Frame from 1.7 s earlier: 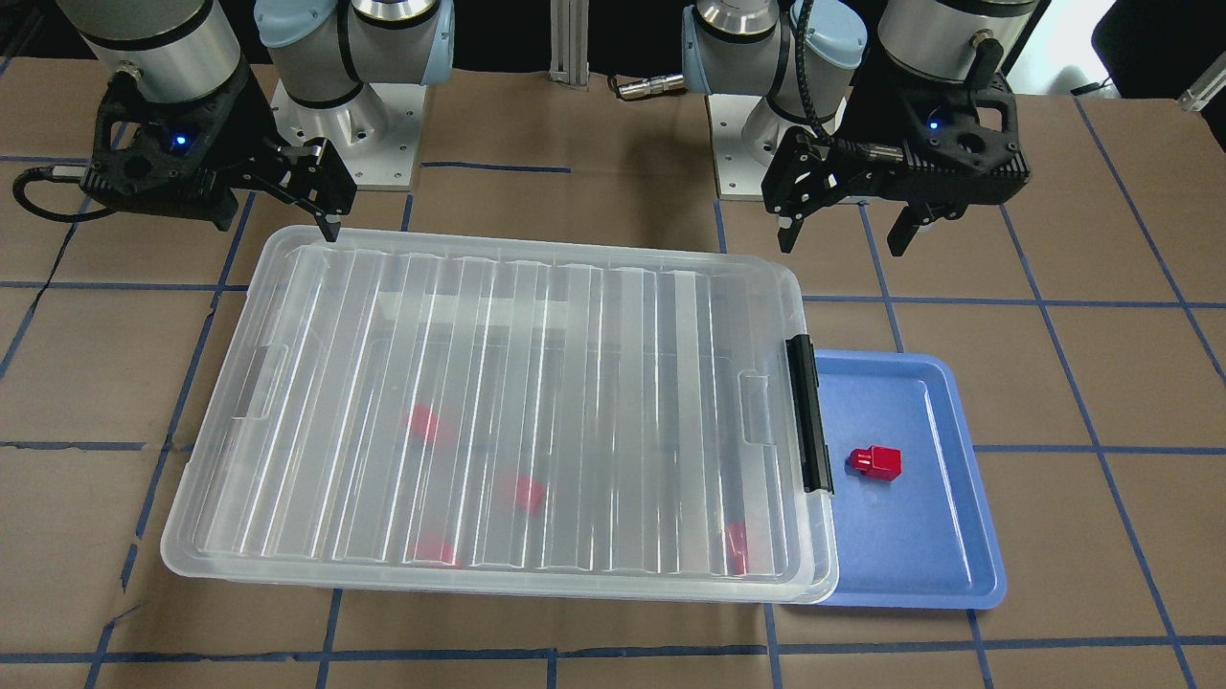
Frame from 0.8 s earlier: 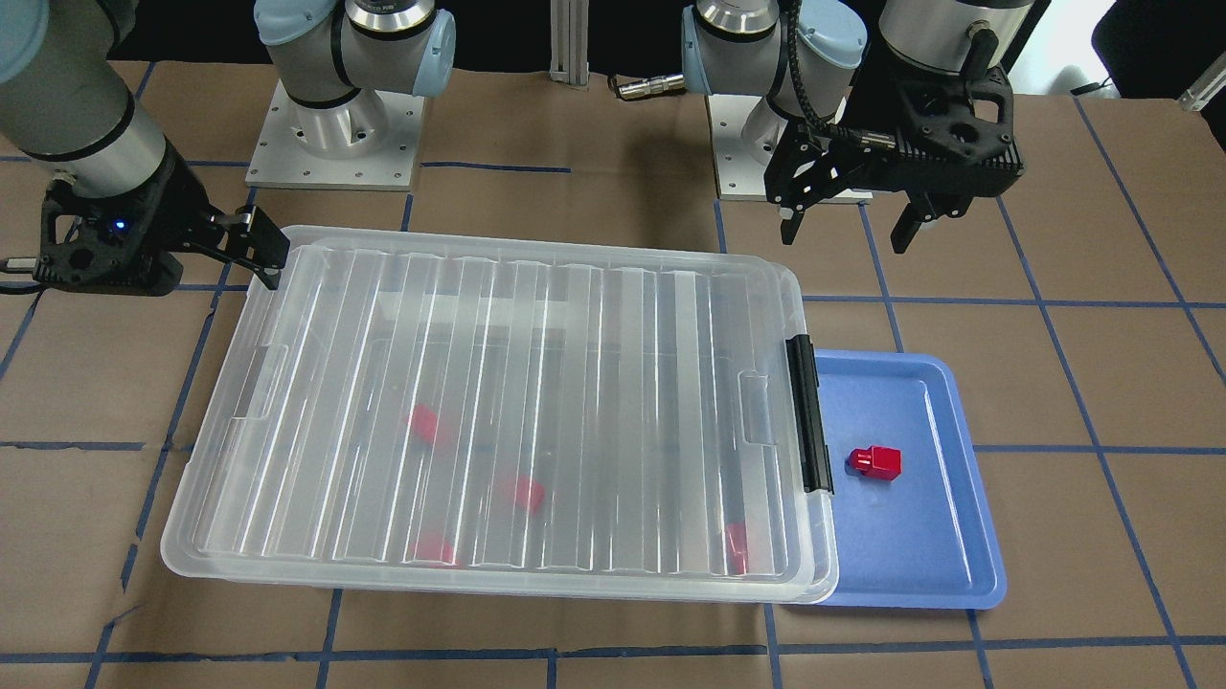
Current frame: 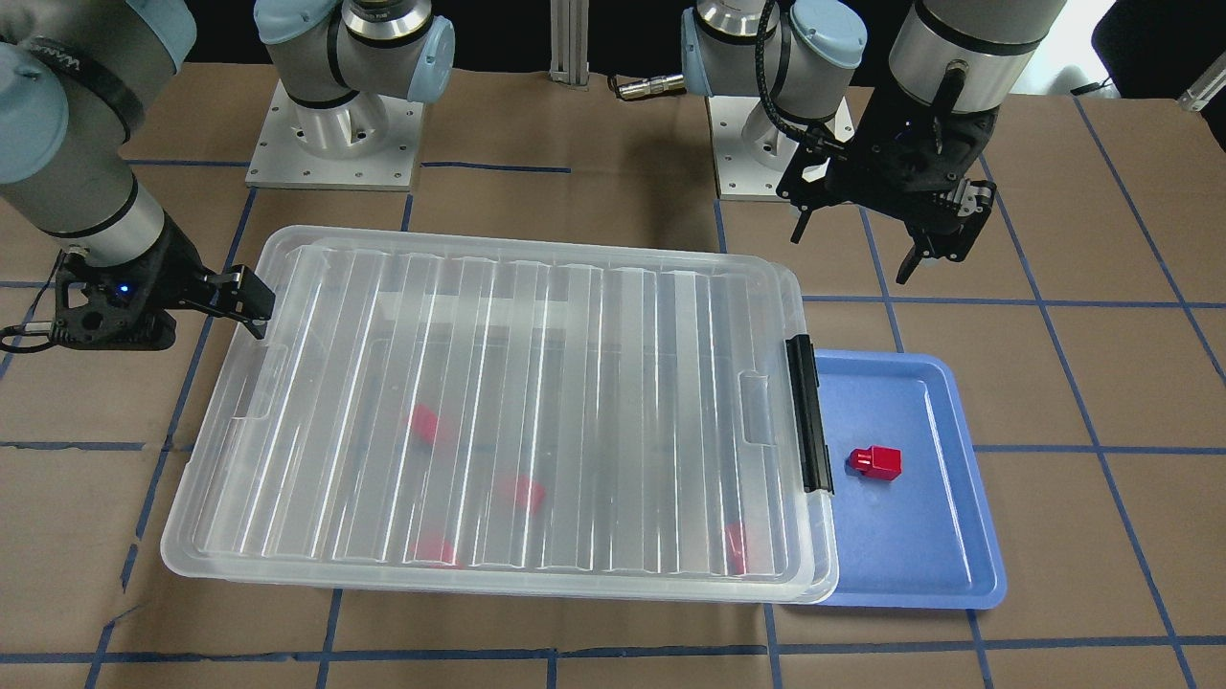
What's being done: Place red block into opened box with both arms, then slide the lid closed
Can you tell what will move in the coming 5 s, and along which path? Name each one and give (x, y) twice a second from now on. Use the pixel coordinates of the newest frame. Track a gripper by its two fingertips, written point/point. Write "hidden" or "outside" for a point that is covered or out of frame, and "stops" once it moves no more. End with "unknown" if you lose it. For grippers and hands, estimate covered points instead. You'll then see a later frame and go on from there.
clear plastic lid: (510, 408) (510, 408) (504, 407) (485, 406) (459, 403) (433, 401) (404, 397) (384, 395) (369, 394) (359, 392) (338, 390)
red block: (875, 461) (875, 461) (875, 461) (875, 461) (875, 461) (875, 461) (875, 461) (874, 460) (876, 457) (879, 452) (855, 419)
robot's left gripper: (893, 274)/(797, 238) (892, 291)/(812, 241) (934, 334)/(873, 267) (946, 393)/(906, 320) (932, 446)/(909, 373) (912, 472)/(901, 401) (884, 480)/(878, 414) (867, 479)/(863, 420) (873, 473)/(870, 434) (881, 469)/(879, 444) (906, 435)/(901, 407)
robot's right gripper: (260, 330)/(176, 329) (261, 335)/(178, 335) (253, 346)/(170, 346) (228, 348)/(143, 349) (203, 346)/(117, 347) (182, 344)/(96, 343) (157, 340)/(72, 338) (140, 336)/(53, 333) (124, 333)/(37, 329) (111, 330)/(24, 327) (86, 323)/outside

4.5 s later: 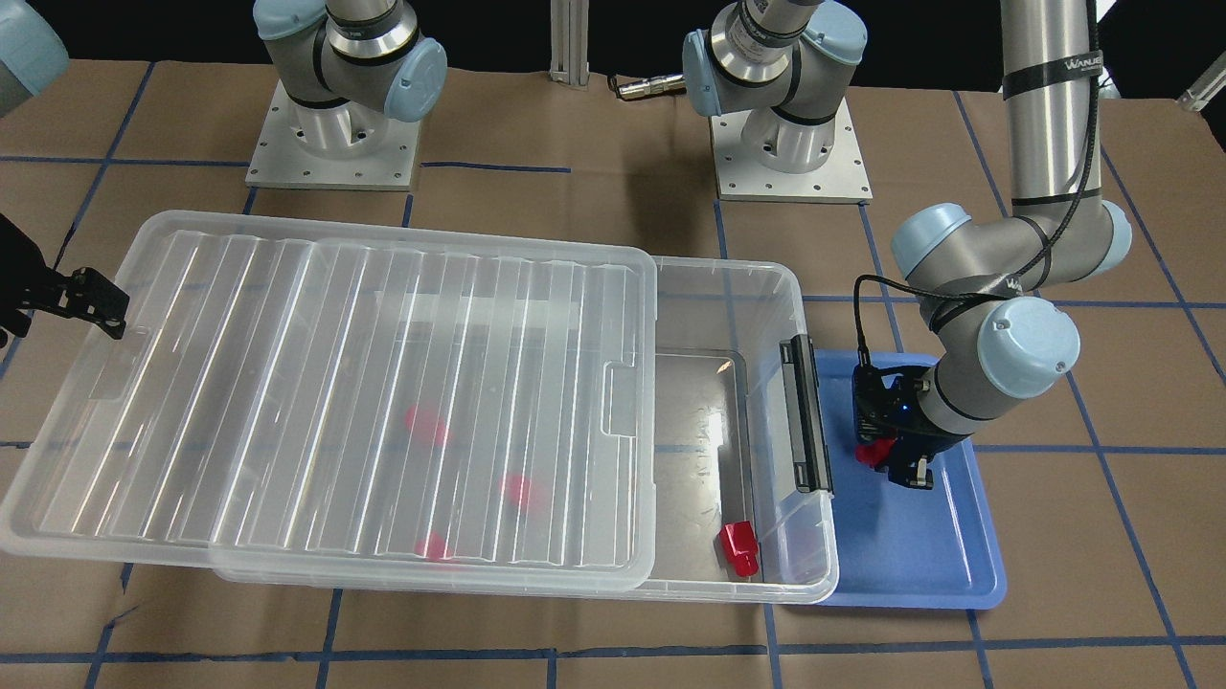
clear plastic lid: (358, 392) (336, 390) (314, 387) (294, 385) stops
red block: (879, 452) (853, 417) (827, 382) (722, 379) (700, 399) (680, 420) (667, 434) stops
robot's left gripper: (883, 468)/(880, 443) (907, 430)/(902, 402) (861, 392)/(852, 363) (736, 393)/(728, 365) (682, 417)/(677, 390) (671, 436)/(667, 411) (670, 443)/(666, 414) (689, 455)/(677, 395) (737, 404)/(718, 327) (800, 314)/(772, 233) (835, 285)/(773, 218)
robot's right gripper: (110, 330)/(22, 326) (84, 323)/outside (67, 317)/outside (55, 312)/outside (40, 303)/outside (25, 287)/outside (100, 256)/(0, 237) (231, 237)/(133, 218) (307, 226)/(211, 214) (318, 226)/(222, 215) (303, 230)/(205, 219)

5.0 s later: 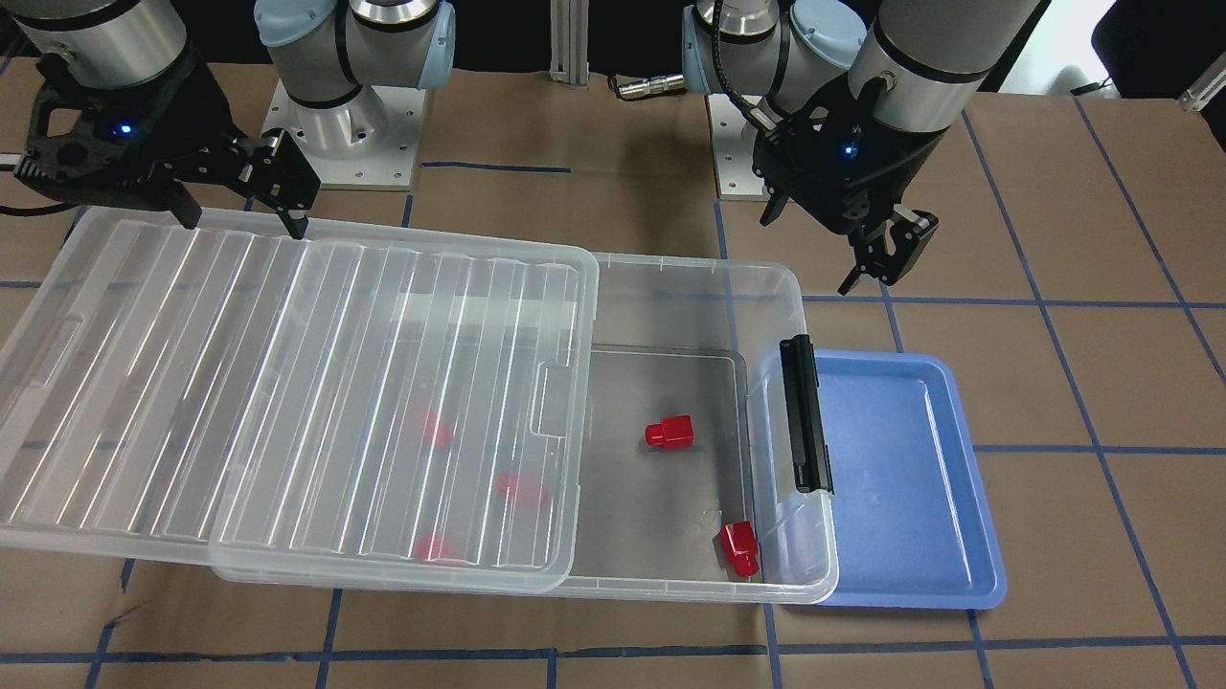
clear plastic lid: (291, 385) (291, 385) (291, 385) (291, 385) (291, 385) (291, 385) (291, 385) (298, 387) (310, 389) (337, 393) (364, 396)
robot's left gripper: (838, 284)/(771, 220) (871, 259)/(776, 232) (879, 254)/(782, 236) (882, 263)/(785, 246) (890, 255)/(793, 245) stops
robot's right gripper: (298, 231)/(200, 221) (164, 252)/(66, 241) (8, 276)/outside outside outside (24, 292)/outside (31, 291)/outside (41, 292)/outside (56, 298)/outside (76, 302)/outside (105, 308)/(25, 301)

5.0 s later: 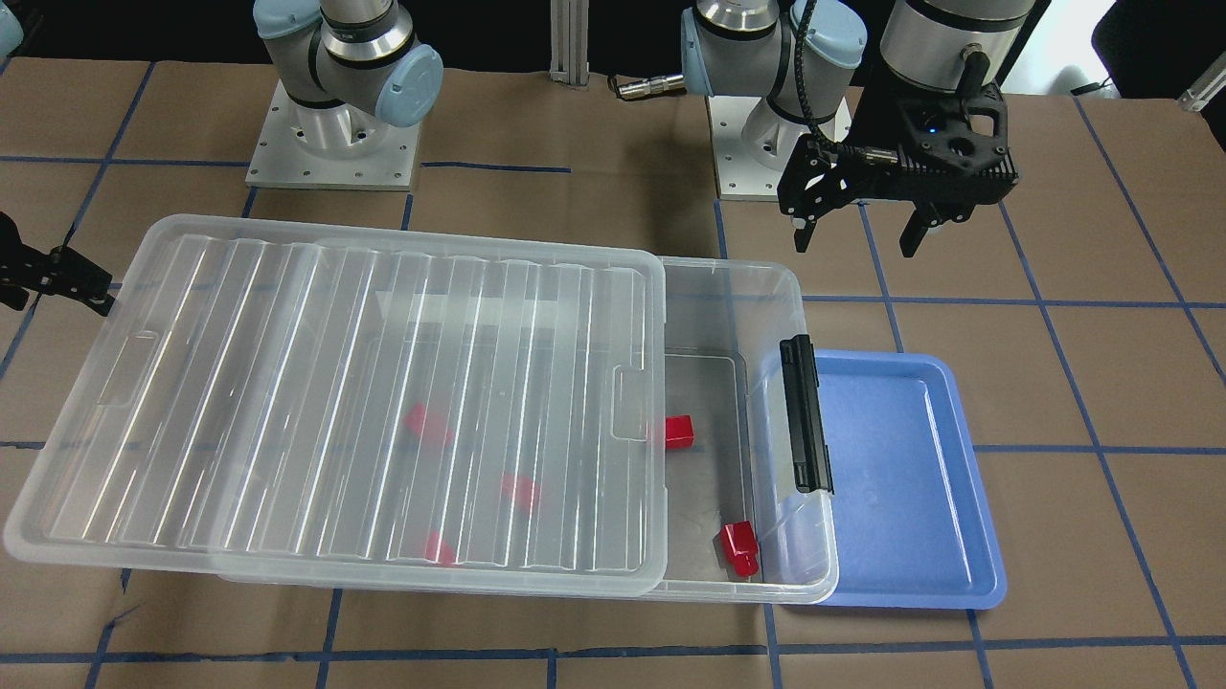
clear plastic lid: (366, 396) (392, 398) (417, 399) (443, 400) (468, 400) (484, 400) (496, 399) stops
robot's right gripper: (107, 308)/(27, 301) (131, 310)/(53, 305) (153, 312)/(76, 309) (177, 314)/(100, 312) (204, 313)/(128, 312) (225, 311)/(151, 311) (241, 309)/(168, 311) (223, 306)/(147, 309) (213, 292)/(124, 290) (294, 249)/(198, 237) (334, 230)/(234, 216)

